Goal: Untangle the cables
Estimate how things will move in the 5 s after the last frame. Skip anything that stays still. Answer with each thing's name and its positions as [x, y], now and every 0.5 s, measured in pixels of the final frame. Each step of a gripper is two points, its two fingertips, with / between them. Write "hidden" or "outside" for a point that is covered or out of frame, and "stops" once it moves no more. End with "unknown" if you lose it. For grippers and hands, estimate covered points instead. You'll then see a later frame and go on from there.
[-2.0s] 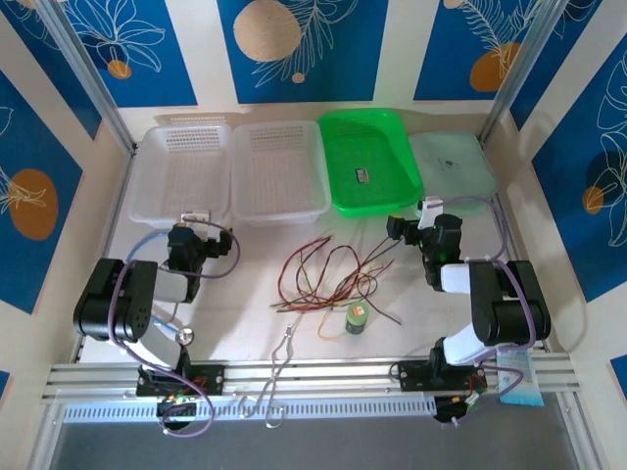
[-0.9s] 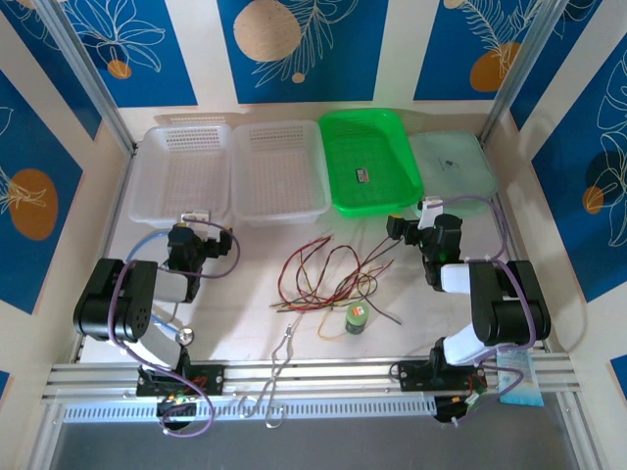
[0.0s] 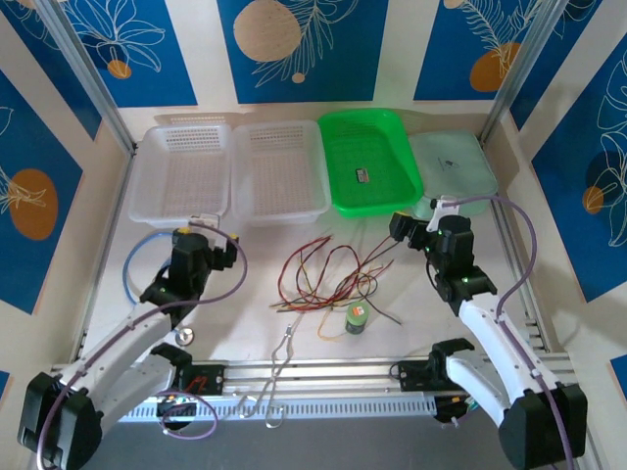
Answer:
red cable: [310, 276] [310, 276] [310, 276] [309, 274] [307, 272] [303, 253] [288, 218] [289, 211] [291, 204] [290, 200] [288, 199]
red cable: [315, 278] [315, 278] [315, 277] [314, 275] [312, 273] [306, 255] [291, 221] [292, 214] [293, 206] [292, 202] [291, 201]
red cable: [331, 285] [331, 285] [331, 285] [331, 285] [329, 284] [328, 272] stops
yellow cable: [338, 299] [338, 299] [338, 299] [338, 299] [338, 299] [327, 285] [319, 283] stops
robot's left gripper: [192, 231]/[228, 236] [244, 257]/[270, 267] [271, 269]/[285, 275] [280, 275]/[287, 278] [281, 267]/[281, 267] [277, 233]/[277, 233] [274, 200]/[274, 200] [256, 148]/[256, 148] [271, 164]/[272, 164] [275, 184]/[275, 184] [276, 183]/[276, 183]
robot's right gripper: [400, 215]/[435, 219] [377, 236]/[407, 246] [367, 243]/[396, 255] [366, 245]/[396, 256] [364, 245]/[394, 256] [360, 239]/[388, 250] [359, 226]/[384, 238] [362, 205]/[387, 214] [360, 164]/[374, 177] [314, 148]/[320, 156] [287, 164]/[290, 167]

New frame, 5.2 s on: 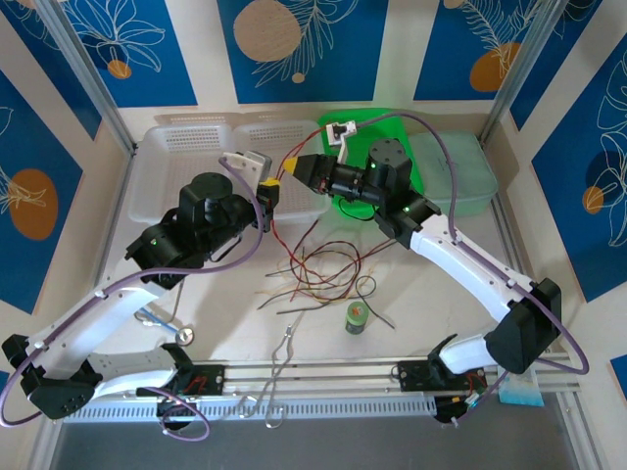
red cable: [287, 199] [286, 194] [268, 177] [251, 166] [214, 161] [161, 155] [152, 120] [143, 85] [191, 178] [185, 190] [183, 188]
red cable: [290, 201] [293, 197] [309, 186] [357, 158] [429, 129] [512, 105] [491, 103] [469, 101] [445, 106] [440, 112] [438, 116]
robot's left gripper: [276, 183]/[276, 183] [273, 181]/[274, 181] [251, 172]/[251, 173] [222, 162]/[222, 162] [176, 159]/[176, 159] [146, 155]/[147, 155] [142, 84]/[143, 84] [122, 54]/[122, 54] [179, 167]/[179, 167] [173, 187]/[173, 187] [148, 165]/[148, 164]
robot's right gripper: [286, 165]/[286, 165] [296, 166]/[296, 166] [328, 168]/[329, 168] [385, 149]/[385, 149] [461, 108]/[461, 108] [514, 96]/[514, 96] [494, 90]/[494, 90] [475, 80]/[475, 81] [459, 90]/[460, 90] [451, 96]/[451, 96] [449, 100]/[449, 101]

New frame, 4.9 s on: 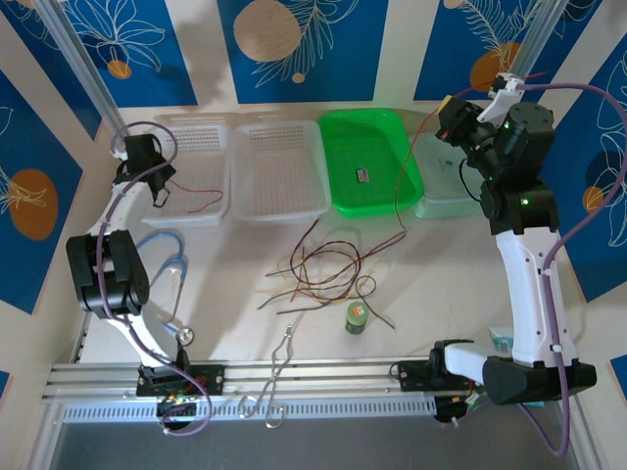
red cable: [182, 188] [186, 186] [191, 183] [195, 181] stops
red cable: [439, 117] [437, 116] [434, 115] [432, 114] [413, 117] [394, 121] [357, 136] [330, 155] [321, 153] [199, 146] [198, 134]
robot's left gripper: [156, 173]/[156, 173] [149, 145]/[149, 145] [150, 144]/[150, 144] [185, 181]/[185, 181] [198, 194]/[207, 189] [178, 188]/[207, 174] [255, 169]/[281, 175] [323, 199]/[330, 208] [308, 186]/[308, 186] [209, 135]/[209, 135] [184, 139]/[185, 139]
robot's right gripper: [449, 100]/[449, 100] [447, 101]/[448, 101] [445, 100]/[445, 100] [443, 100]/[443, 100] [440, 96]/[441, 96] [415, 101]/[415, 101] [356, 116]/[356, 116] [328, 134]/[328, 134] [343, 135]/[369, 133] [391, 146]/[417, 151] [400, 146]/[425, 156]

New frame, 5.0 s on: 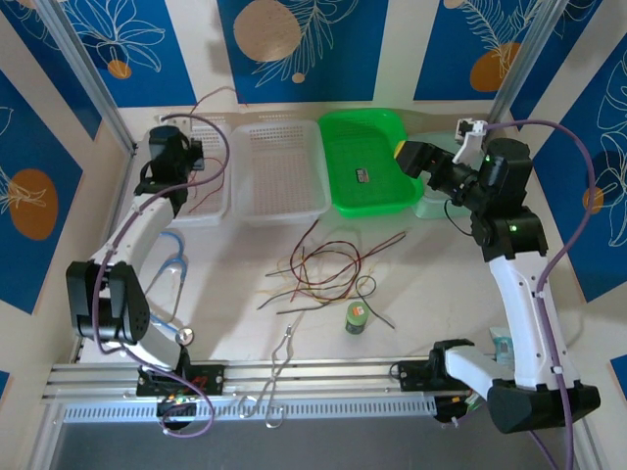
red cable: [198, 134] [180, 160] [170, 173] [188, 173] [201, 174] stops
robot's left gripper: [184, 141]/[185, 141] [165, 186]/[166, 186] [162, 193]/[162, 193] [199, 189]/[200, 188] [186, 192]/[208, 184] [174, 169]/[201, 161] [223, 221]/[251, 220] [234, 259]/[259, 255] [233, 265]/[259, 260] stops
robot's right gripper: [400, 147]/[425, 156] [398, 147]/[421, 157] [398, 147]/[421, 157] [399, 146]/[422, 157] [392, 148]/[414, 159] [347, 189]/[372, 194] [320, 258]/[335, 255] [308, 255]/[319, 259] [310, 253]/[320, 260] [311, 248]/[317, 252] [312, 245]/[312, 245]

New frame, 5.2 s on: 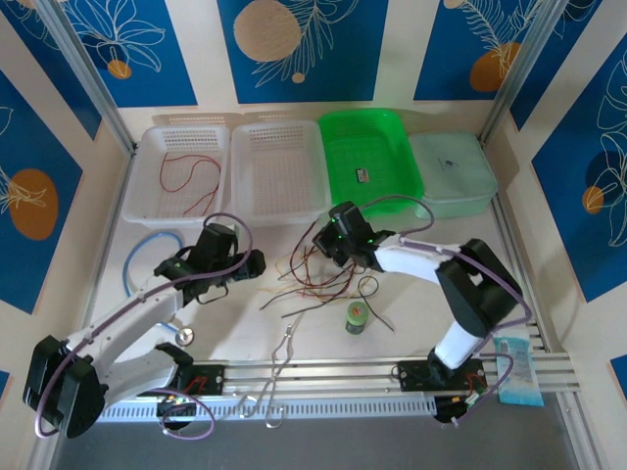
red cable: [326, 269] [335, 245] [345, 209] [345, 208] [344, 209] [343, 210] [342, 211] [329, 202] [319, 194] stops
black cable: [326, 270] [333, 247] [343, 209] [343, 209] [343, 211] [343, 214] [343, 217] [333, 211] [325, 205] stops
robot's left gripper: [234, 267]/[259, 262] [245, 252]/[269, 249] [255, 231]/[277, 232] [278, 223]/[293, 232] [306, 227]/[318, 237] [326, 231]/[338, 238] [336, 227]/[336, 227] [341, 198]/[341, 198] [344, 175]/[344, 175] stops
robot's right gripper: [317, 242]/[317, 242] [329, 213]/[329, 214] [338, 180]/[338, 180] [337, 187]/[337, 187] [335, 188]/[335, 189] [337, 185]/[337, 185] [340, 174]/[352, 186] [370, 192]/[382, 196] [346, 217]/[354, 212] [326, 218]/[329, 222] [312, 208]/[313, 213]

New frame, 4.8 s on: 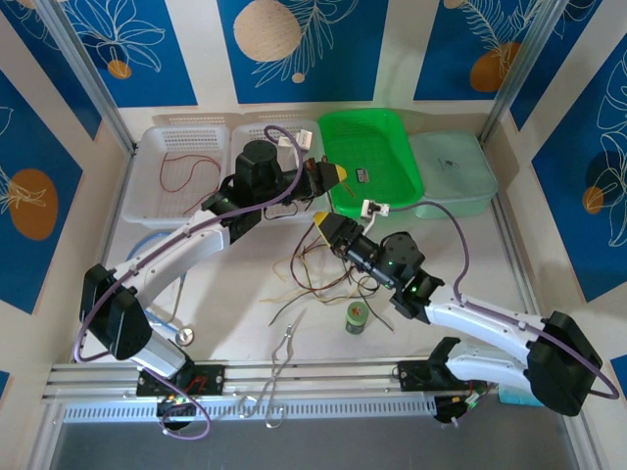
red cable: [319, 193] [319, 193] [320, 191] [321, 190] [320, 186] [313, 169] [305, 152] [294, 138] [257, 145] [215, 156] [141, 184]
black cable: [325, 205] [325, 205] [328, 203] [331, 201] [337, 197] [358, 174] [379, 152] [397, 133] [395, 137] [405, 140] [487, 142]
robot's left gripper: [343, 174]/[343, 174] [343, 174]/[343, 174] [343, 175]/[343, 175] [341, 173]/[341, 173] [326, 154]/[326, 154] [294, 135]/[294, 135] [271, 140]/[271, 140] [236, 139]/[236, 139] [185, 147]/[185, 147] [132, 166]/[133, 166] [94, 179]/[94, 179]
robot's right gripper: [317, 215]/[319, 220] [309, 207]/[309, 211] [306, 206]/[306, 208] [322, 210]/[322, 210] [362, 206]/[362, 206] [407, 177]/[407, 177] [447, 138]/[447, 138] [480, 124]/[480, 124] [512, 124]/[512, 124] [536, 130]/[537, 130] [549, 133]/[549, 133]

